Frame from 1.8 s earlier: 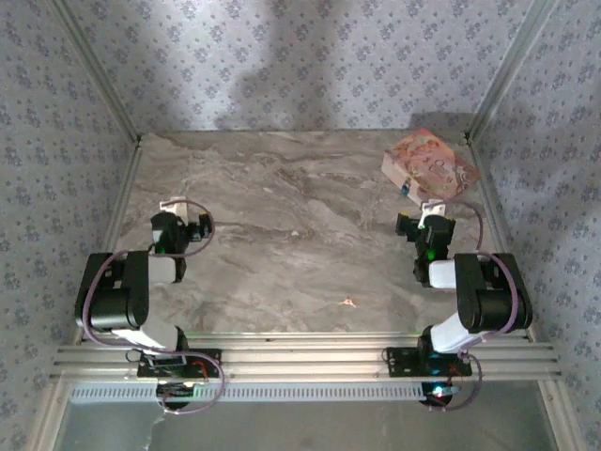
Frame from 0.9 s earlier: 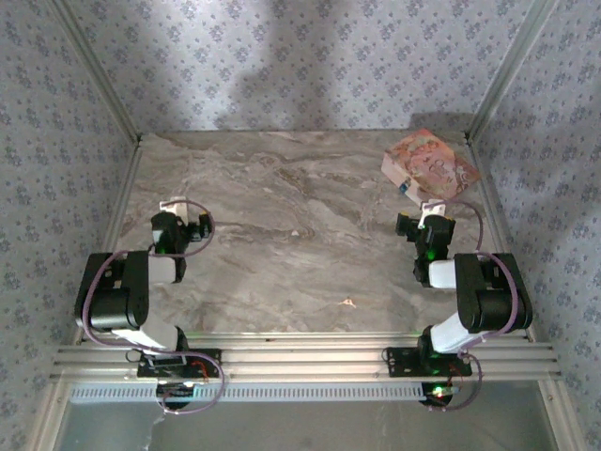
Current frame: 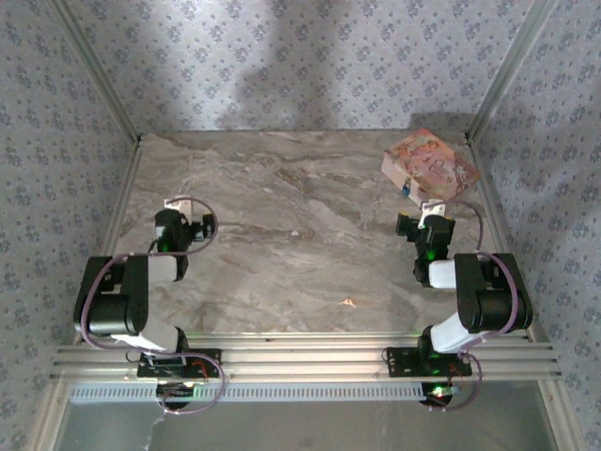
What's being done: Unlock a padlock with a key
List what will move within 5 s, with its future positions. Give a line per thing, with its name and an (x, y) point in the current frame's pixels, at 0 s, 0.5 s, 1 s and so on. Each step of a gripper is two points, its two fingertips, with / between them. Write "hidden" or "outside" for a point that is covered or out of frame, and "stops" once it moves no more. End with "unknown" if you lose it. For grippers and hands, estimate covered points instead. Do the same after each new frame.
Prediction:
pink illustrated box: (429, 167) (429, 167) (420, 170) (411, 172) (390, 178) (362, 186) (350, 190) (350, 190) (342, 194) (314, 201) (304, 195)
small blue padlock: (405, 188) (405, 188) (395, 188) (384, 187) (365, 193) (338, 204) (328, 208) (328, 208) (324, 215) (310, 228) (301, 222)
robot's left gripper: (174, 213)/(205, 212) (166, 195)/(198, 187) (200, 196)/(227, 190) (208, 208)/(234, 202) (210, 208)/(236, 200) (212, 198)/(238, 187) (268, 172)/(288, 166) (303, 169)/(319, 164) (294, 191)/(309, 186) (260, 216)/(276, 210) (246, 209)/(261, 201)
robot's right gripper: (407, 216)/(439, 219) (406, 170)/(438, 175) (384, 163)/(416, 163) (372, 173)/(400, 168) (326, 185)/(349, 174) (297, 206)/(320, 191) (371, 209)/(395, 222) (371, 204)/(391, 222) (357, 200)/(377, 217) (330, 201)/(351, 214) (326, 198)/(341, 206)

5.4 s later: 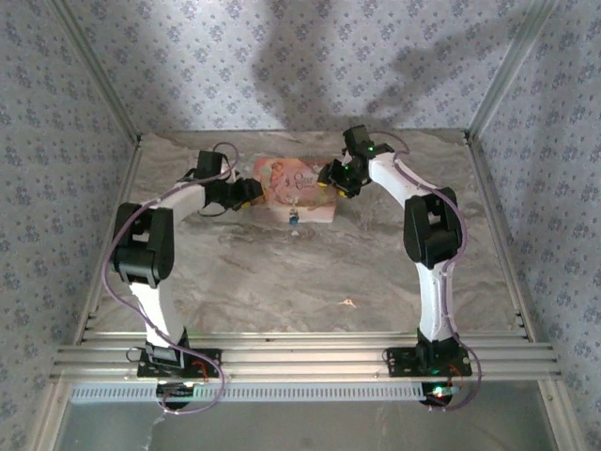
pink illustrated box: (295, 190) (300, 172) stops
small blue padlock: (294, 217) (300, 197) stops
robot's left gripper: (254, 198)/(264, 192) (261, 177)/(270, 171) (241, 178)/(256, 171) (274, 238)/(293, 241) (269, 253)/(288, 257) (271, 250)/(291, 254) (273, 240)/(302, 246) (260, 238)/(291, 243) (253, 233)/(285, 238) (252, 215)/(280, 225) (270, 218)/(287, 233)
robot's right gripper: (321, 185)/(335, 192) (327, 165)/(340, 174) (335, 155)/(355, 166) (341, 218)/(365, 223) (349, 286)/(364, 287) (343, 293)/(354, 294) (343, 299)/(359, 300) (350, 301)/(353, 301) (348, 279)/(348, 279) (324, 214)/(324, 214) (303, 218)/(303, 218)

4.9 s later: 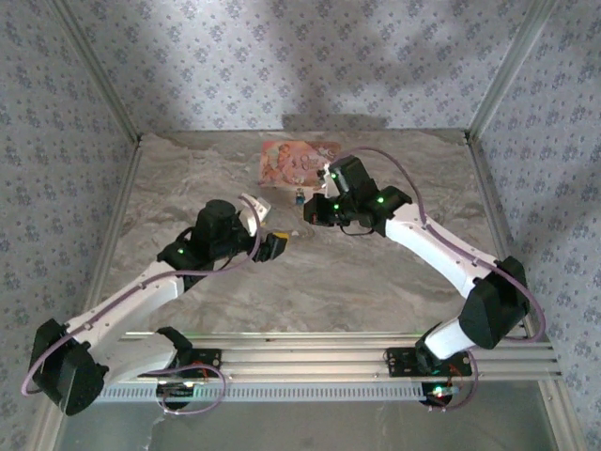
robot's left gripper: (267, 218)/(285, 233) (279, 221)/(292, 235) (275, 221)/(284, 230) (284, 228)/(289, 236) (291, 230)/(293, 233) (292, 230)/(292, 231) (277, 219)/(277, 219) (275, 209)/(275, 209) (280, 201)/(280, 201) stops
robot's right gripper: (305, 217)/(305, 217) (295, 222)/(295, 222) (291, 227)/(291, 227) (292, 229)/(292, 229) (295, 231)/(295, 231) (296, 232)/(296, 232) (299, 217)/(308, 220) (297, 215)/(305, 219) (291, 211)/(298, 215) (289, 207)/(293, 211) (288, 205)/(288, 205)

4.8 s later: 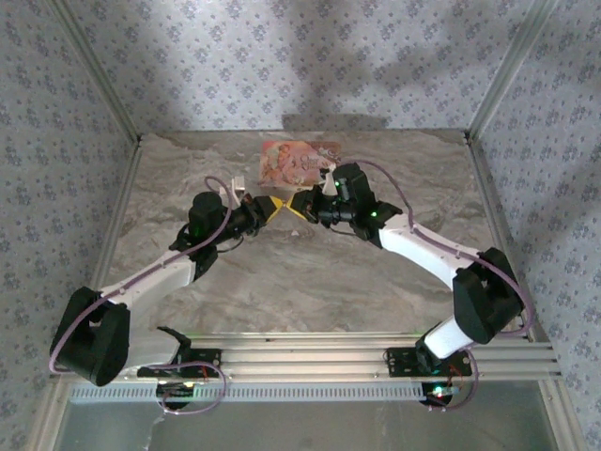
small metal keys: (285, 205) hidden hidden (318, 221) (318, 221) (314, 217) (308, 215) (302, 214) (295, 213) stops
robot's left gripper: (280, 200)/(280, 199) (279, 204)/(280, 201) (282, 211)/(295, 221) (307, 219)/(315, 239) (309, 214)/(316, 231) (311, 220)/(312, 221) (286, 209)/(286, 210) (289, 208)/(289, 208) (291, 212)/(291, 212) stops
robot's right gripper: (288, 207)/(289, 208) (290, 208)/(290, 208) (321, 214)/(321, 214) (322, 221)/(322, 221) (321, 222)/(321, 222) (319, 222)/(319, 222) (322, 199)/(333, 207) (294, 200)/(304, 201) (290, 203)/(297, 203) (290, 202)/(295, 202) (295, 199)/(300, 200)

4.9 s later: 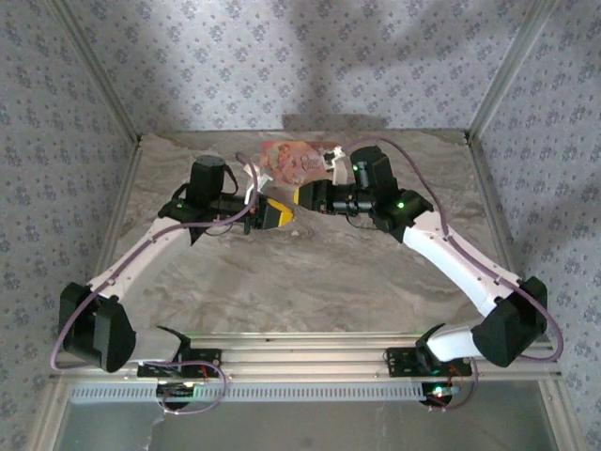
small metal keys: (294, 217) (294, 216) (294, 216) (293, 215) (293, 213) (293, 210) (294, 209) (293, 207) (292, 205) (292, 209) (303, 208)
robot's left gripper: (291, 214)/(291, 214) (291, 213)/(291, 213) (291, 213)/(291, 213) (288, 212)/(288, 212) (289, 208)/(289, 209) (291, 203)/(291, 203) (290, 203)/(290, 203) (289, 201)/(290, 201) (289, 200)/(289, 200) (287, 203)/(287, 203) (275, 202)/(282, 208)
robot's right gripper: (295, 199)/(300, 200) (294, 200)/(300, 201) (294, 202)/(299, 203) (296, 206)/(301, 207) (305, 210)/(311, 212) (304, 210)/(309, 212) (298, 206)/(303, 208) (299, 205)/(304, 207) (297, 205)/(300, 206) (298, 207)/(298, 207) (310, 200)/(310, 200)

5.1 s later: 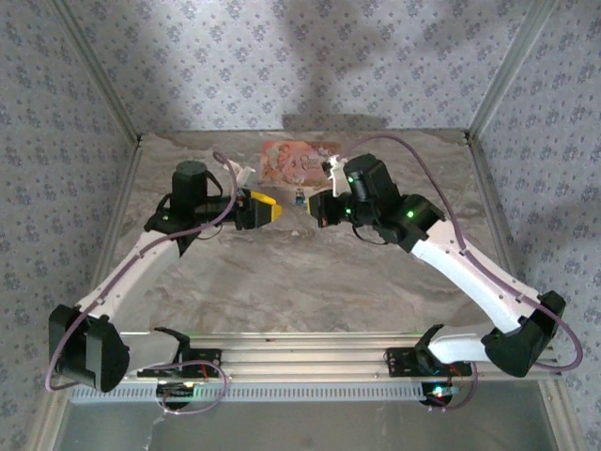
small metal keys: (306, 208) (300, 211) (295, 216) (297, 218) (297, 219) (297, 218) (296, 220) hidden hidden hidden hidden
robot's left gripper: (274, 200)/(280, 206) (284, 202)/(286, 208) (292, 213)/(293, 217) (292, 216)/(293, 221) (294, 215)/(295, 220) (295, 218)/(295, 220) (294, 218)/(294, 218) (266, 213)/(266, 213) (244, 200)/(244, 200) (247, 180)/(247, 179) (256, 182)/(256, 182)
robot's right gripper: (310, 205)/(310, 205) (303, 209)/(303, 209) (297, 211)/(297, 211) (300, 214)/(300, 214) (300, 213)/(300, 213) (300, 214)/(300, 214) (297, 212)/(306, 204) (333, 183)/(351, 185) (331, 175)/(353, 181) (335, 175)/(351, 180) (334, 179)/(347, 182)

